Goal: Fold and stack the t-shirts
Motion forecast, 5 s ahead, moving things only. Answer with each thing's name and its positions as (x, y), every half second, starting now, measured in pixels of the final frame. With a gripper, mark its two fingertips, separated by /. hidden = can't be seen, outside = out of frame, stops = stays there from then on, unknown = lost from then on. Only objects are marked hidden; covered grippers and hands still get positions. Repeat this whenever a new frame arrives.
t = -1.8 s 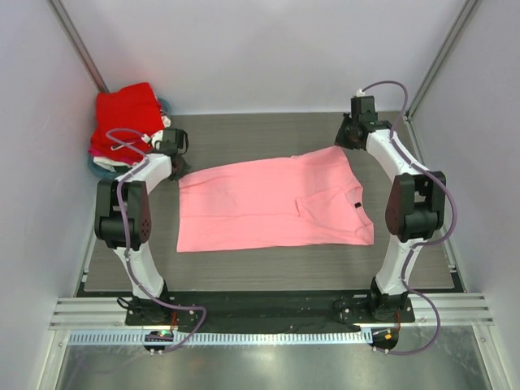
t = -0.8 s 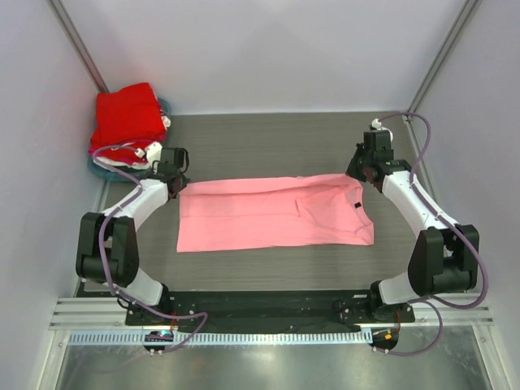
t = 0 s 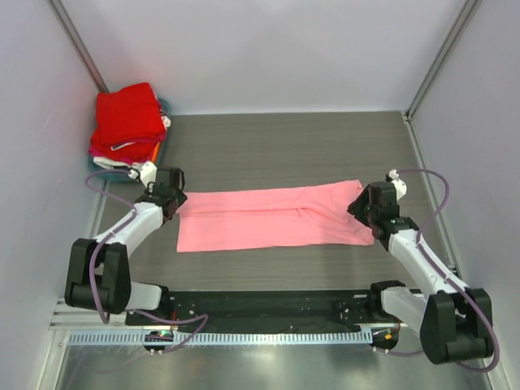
robot's left gripper: (171, 203)/(178, 197) (181, 189)/(190, 181) (243, 183)/(253, 178) (272, 187)/(281, 183) (273, 194)/(282, 191) (273, 196)/(281, 193) (287, 193)/(296, 191) (303, 198)/(312, 197) (312, 209)/(319, 208) (309, 219)/(312, 219) (300, 224)/(302, 224)
robot's right gripper: (350, 206)/(359, 212) (336, 189)/(346, 194) (318, 184)/(329, 187) (319, 194)/(325, 196) (321, 196)/(321, 196) (319, 218)/(322, 219) (326, 210)/(336, 214) (329, 202)/(339, 206) (333, 217)/(336, 219) (335, 221)/(338, 223) (332, 218)/(344, 225)

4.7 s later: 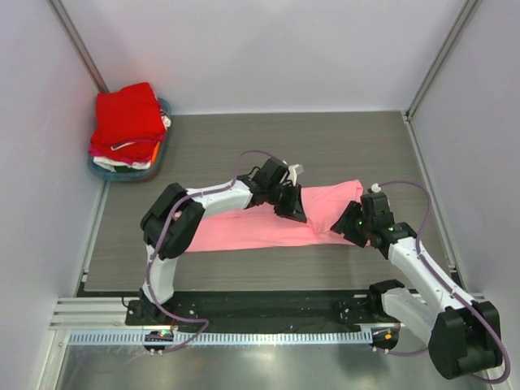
pink t-shirt: (277, 218) (277, 218) (277, 218) (277, 218) (277, 218) (277, 218) (277, 218) (276, 212) (293, 208) (301, 213) (300, 213)
robot's left gripper: (305, 221)/(307, 221) (294, 232)/(301, 232) (306, 202)/(313, 203) (308, 200)/(315, 200) (273, 191)/(274, 191) (228, 206)/(228, 206) (206, 200)/(206, 200) (207, 208)/(207, 208) (258, 252)/(258, 252) (282, 269)/(282, 269) (271, 239)/(271, 239)
robot's right gripper: (332, 228)/(344, 235) (329, 203)/(341, 209) (328, 212)/(331, 213) (338, 228)/(341, 231) (342, 226)/(342, 226) (342, 219)/(342, 219) (343, 223)/(343, 223) (344, 204)/(344, 204) (326, 151)/(326, 151) (305, 144)/(305, 144) (309, 137)/(316, 140)

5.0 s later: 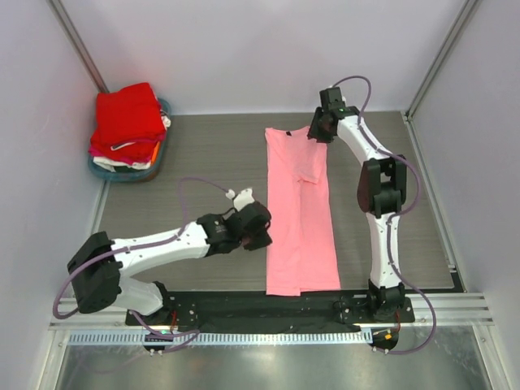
pink t-shirt: (300, 213) (300, 213) (300, 213) (298, 207) (296, 201) (293, 195) stops
robot's left gripper: (271, 239)/(271, 239) (261, 190)/(265, 189) (264, 204)/(271, 201) (268, 206)/(273, 204) (271, 195)/(271, 195) (256, 180)/(265, 176) (255, 222)/(267, 219) (249, 259)/(258, 257) (255, 262)/(263, 260) (264, 263)/(264, 263) (263, 263)/(263, 263)
robot's right gripper: (309, 137)/(316, 140) (323, 171)/(331, 173) (330, 217)/(338, 220) (325, 218)/(329, 219) (323, 208)/(324, 208) (317, 200)/(327, 203) (323, 240)/(334, 243) (324, 263)/(333, 265) (326, 263)/(326, 263) (324, 264)/(325, 265) (324, 256)/(324, 257)

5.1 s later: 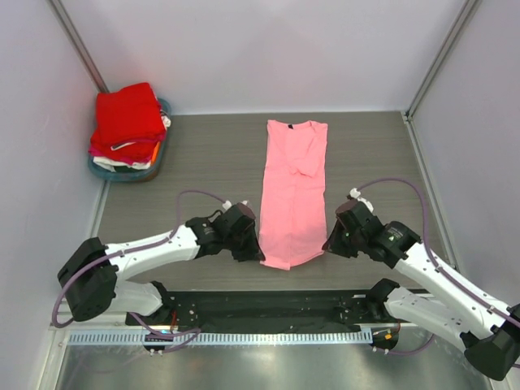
pink t-shirt: (294, 194) (295, 179) (296, 176) (296, 174) (296, 172) (295, 172) (295, 172) (295, 172) (295, 172) (295, 178) (295, 186)
robot's left gripper: (264, 256)/(264, 256) (267, 212)/(267, 212) (272, 196)/(272, 196) (270, 185)/(270, 185) (270, 176)/(270, 176) (262, 180)/(277, 171) (253, 210)/(265, 203) (258, 218)/(268, 213) (259, 221)/(267, 217) (266, 221)/(266, 221) (265, 235)/(265, 235)
robot's right gripper: (324, 248)/(324, 248) (325, 218)/(326, 218) (327, 201)/(327, 201) (326, 192)/(326, 192) (327, 184)/(327, 184) (321, 179)/(335, 185) (323, 210)/(332, 214) (322, 221)/(329, 224) (324, 221)/(325, 221) (325, 223)/(325, 223) (329, 238)/(329, 238)

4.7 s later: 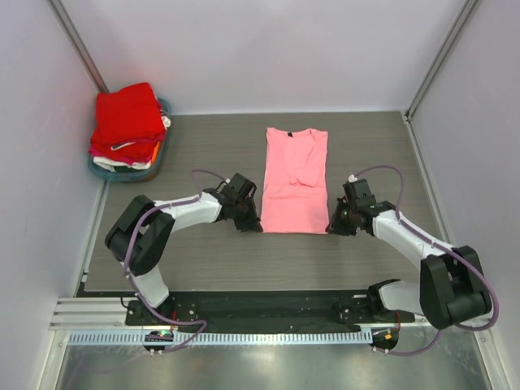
pink t-shirt: (295, 183) (295, 188) (296, 193) (295, 183) (295, 177) (294, 172) (296, 167) (301, 164) stops
robot's left gripper: (262, 229)/(262, 229) (265, 235)/(265, 235) (264, 234)/(264, 234) (266, 201)/(266, 201) (264, 166)/(264, 166) (264, 146)/(264, 146) (271, 140)/(271, 140) (278, 128)/(282, 121) (269, 142)/(282, 127) (248, 158)/(265, 145) (240, 174)/(257, 161)
robot's right gripper: (328, 230)/(328, 230) (331, 237)/(331, 237) (333, 227)/(333, 227) (336, 200)/(336, 200) (331, 168)/(331, 168) (326, 151)/(326, 151) (329, 149)/(329, 149) (335, 146)/(336, 146) (335, 151)/(351, 163) (333, 171)/(340, 175) (330, 173)/(333, 175)

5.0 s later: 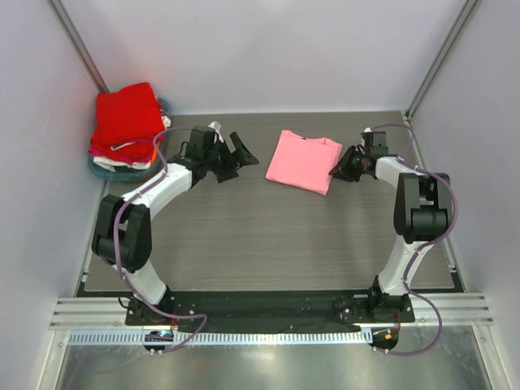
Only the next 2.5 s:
pink t-shirt: (304, 163) (306, 164) (335, 172) (343, 174) stops
robot's left gripper: (240, 174)/(257, 161) (239, 177)/(256, 165) (238, 179)/(255, 167) (227, 186)/(246, 176) (212, 217)/(236, 213) (209, 211)/(233, 210)
robot's right gripper: (330, 173)/(333, 176) (331, 179)/(331, 179) (373, 179)/(382, 188) (367, 145)/(384, 156) (301, 202)/(323, 202) (297, 202)/(322, 199)

